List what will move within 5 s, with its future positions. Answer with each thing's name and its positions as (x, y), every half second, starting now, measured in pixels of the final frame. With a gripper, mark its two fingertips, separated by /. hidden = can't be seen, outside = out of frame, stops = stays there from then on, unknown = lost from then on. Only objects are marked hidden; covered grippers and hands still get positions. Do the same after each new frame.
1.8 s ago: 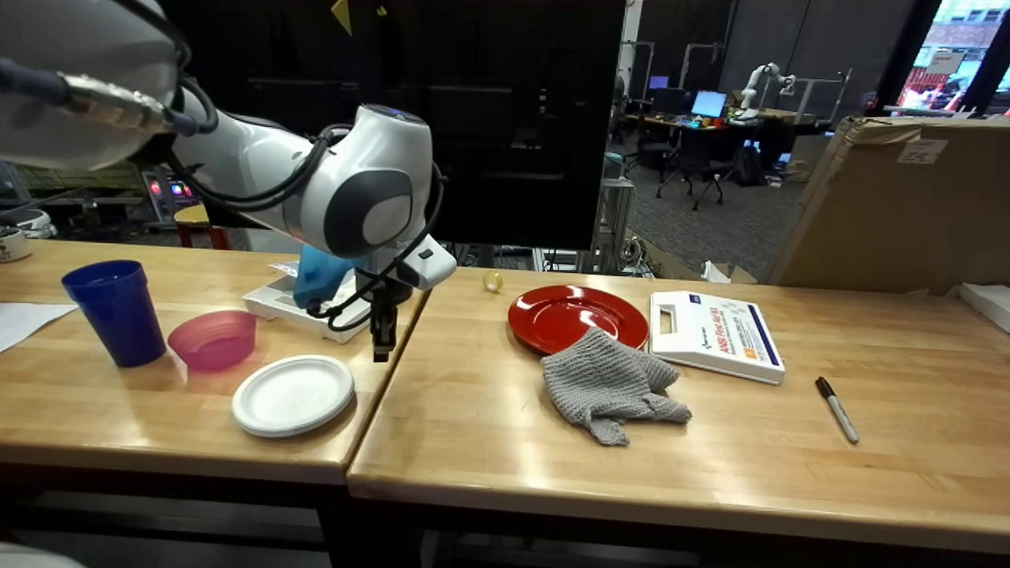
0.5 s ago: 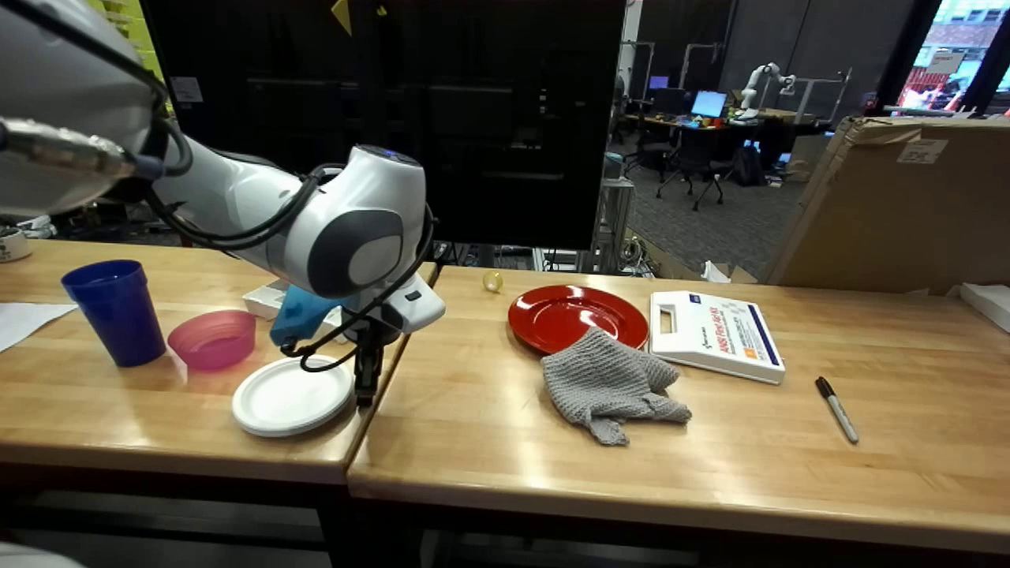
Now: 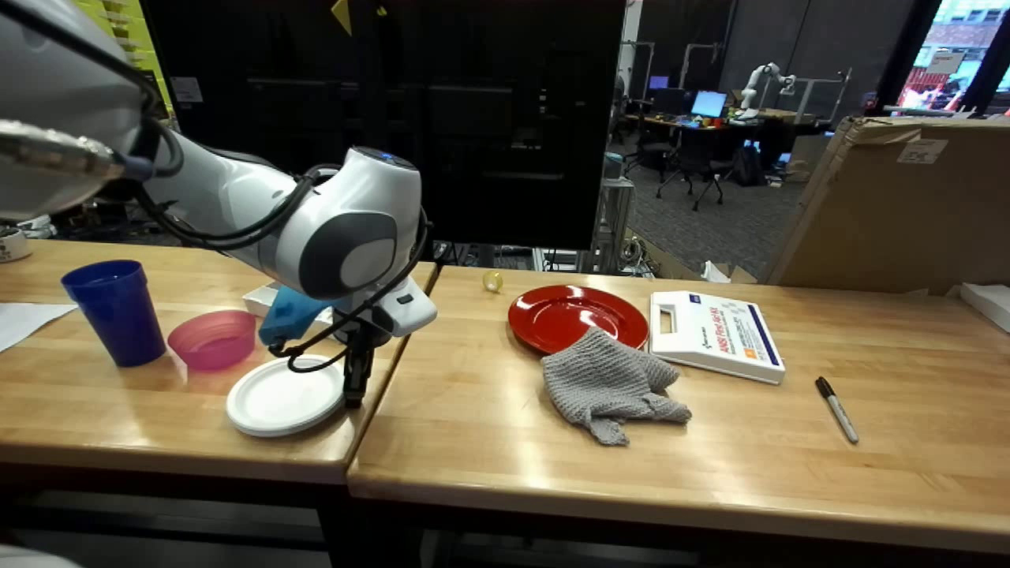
white paper plate: (287, 394) (274, 394) (262, 392) (246, 391) (235, 390) stops
gripper: (354, 406)/(354, 405) (339, 406)/(339, 406) (329, 400)/(329, 400) (313, 392)/(313, 391) (304, 386)/(304, 386) (306, 374)/(311, 355) (323, 336)/(325, 299) (328, 305)/(313, 269) (316, 308)/(292, 276) (292, 316)/(264, 285) (281, 318)/(251, 288)

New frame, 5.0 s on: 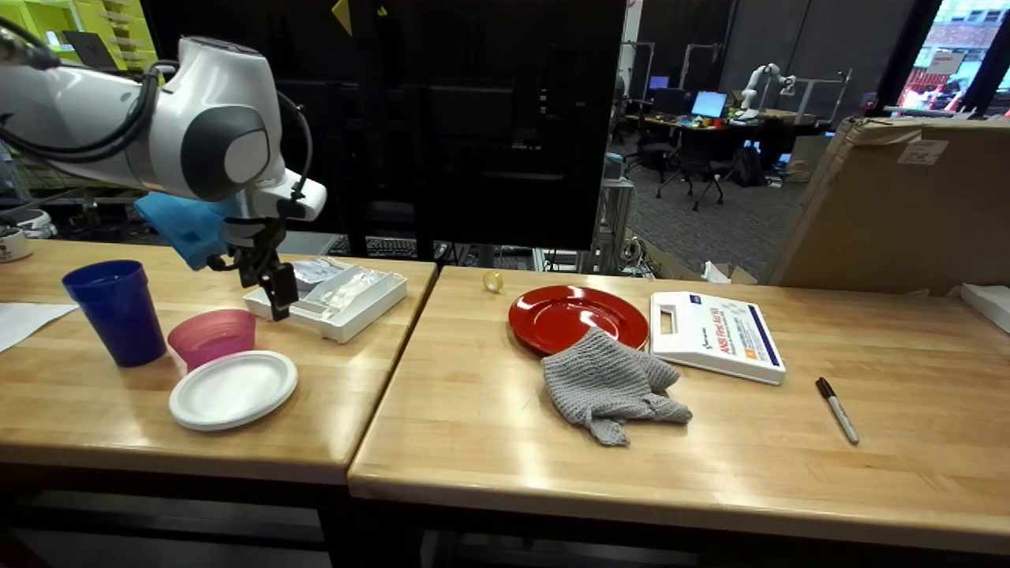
gripper: (281, 318)/(251, 288) (282, 319)/(252, 289) (282, 319)/(252, 289) (282, 319)/(252, 289) (277, 323)/(246, 294) (268, 329)/(237, 302) (266, 339)/(230, 315) (269, 346)/(228, 327) (264, 337)/(220, 319) (268, 337)/(220, 325) (269, 342)/(226, 334)

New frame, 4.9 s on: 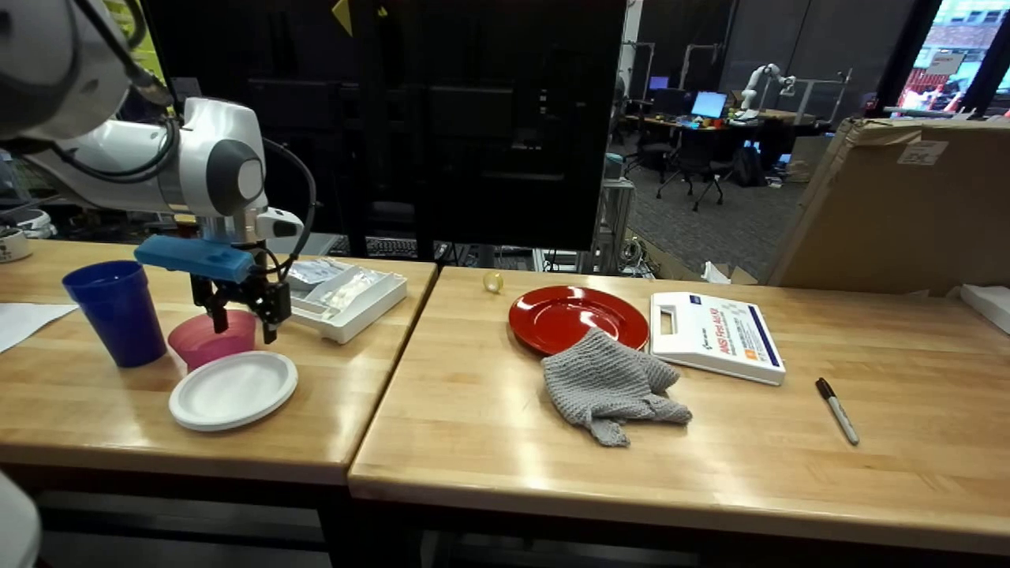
pink plastic bowl: (213, 341) (217, 341) (224, 333) (234, 320) (243, 308) (294, 297) (340, 297) (371, 314) (386, 330) (395, 343) (402, 353)
gripper: (270, 341)/(224, 331) (261, 346)/(243, 343) (258, 338)/(256, 338) (266, 333)/(264, 333) (276, 315)/(274, 314) (319, 305)/(317, 304) (355, 316)/(355, 314) (379, 338)/(379, 337) (396, 358)/(396, 356) (406, 373)/(406, 371) (406, 384)/(405, 374)

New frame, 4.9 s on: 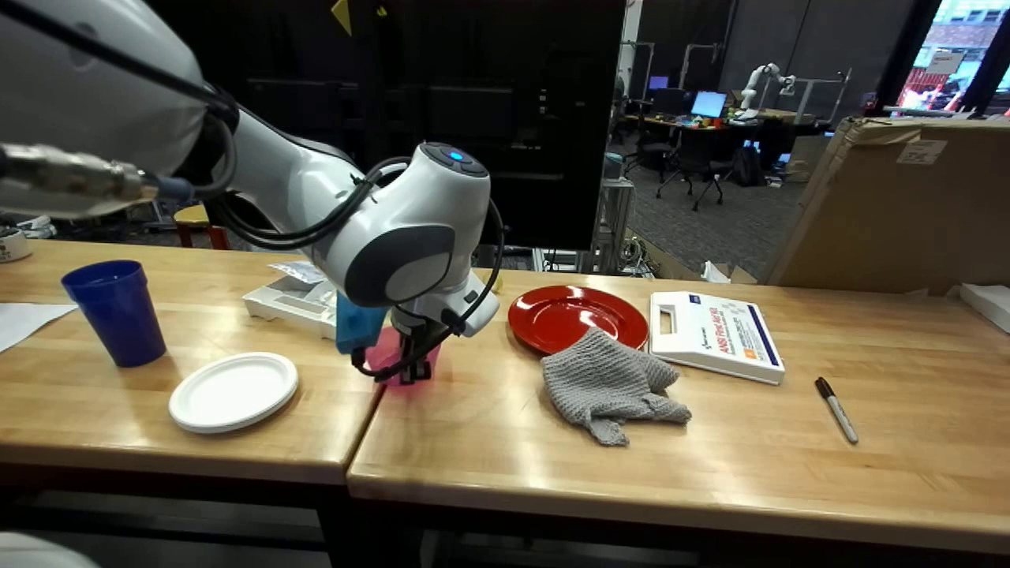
gripper: (407, 383)/(406, 376) (402, 392)/(398, 360) (390, 379)/(379, 335) (381, 349)/(368, 306) (350, 312)/(328, 271) (309, 299)/(272, 263) (267, 298)/(222, 263) (267, 297)/(224, 261) (259, 305)/(211, 276) (256, 337)/(200, 324) (258, 340)/(203, 327)

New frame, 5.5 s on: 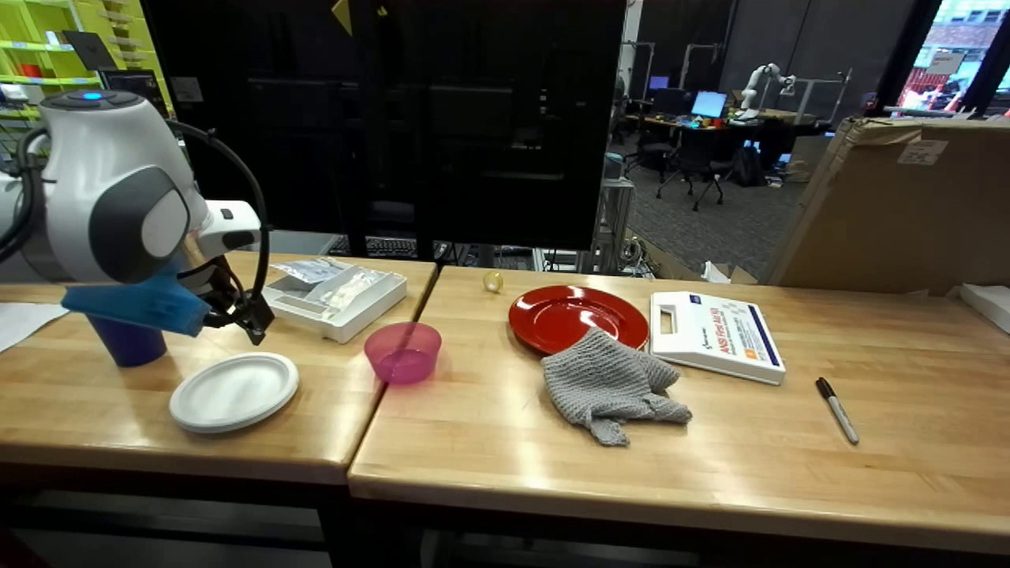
gripper: (258, 340)/(203, 328) (258, 340)/(203, 328) (259, 340)/(203, 328) (259, 340)/(203, 328) (259, 341)/(203, 329) (265, 372)/(213, 367) (251, 371)/(199, 372) (240, 343)/(188, 347) (211, 354)/(155, 377) (196, 367)/(137, 403) (207, 326)/(162, 376)

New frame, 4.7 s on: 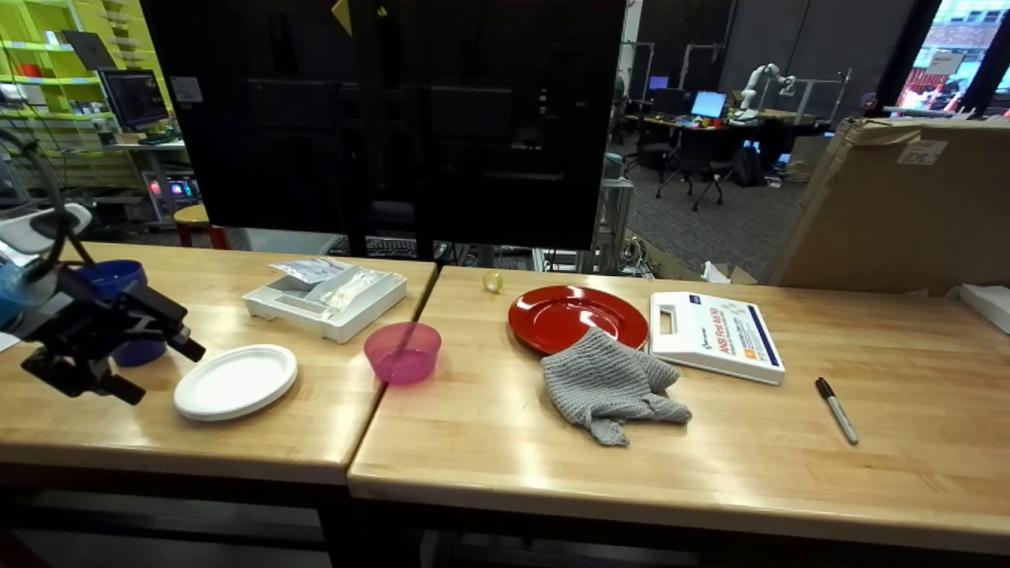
gripper: (202, 357)/(147, 396) (197, 302)/(161, 361) (184, 264)/(166, 336) (186, 260)/(181, 332) (166, 255)/(171, 324) (154, 232)/(170, 294) (102, 243)/(137, 288) (70, 278)/(118, 299) (30, 285)/(96, 290) (37, 264)/(108, 265) (77, 258)/(138, 269)

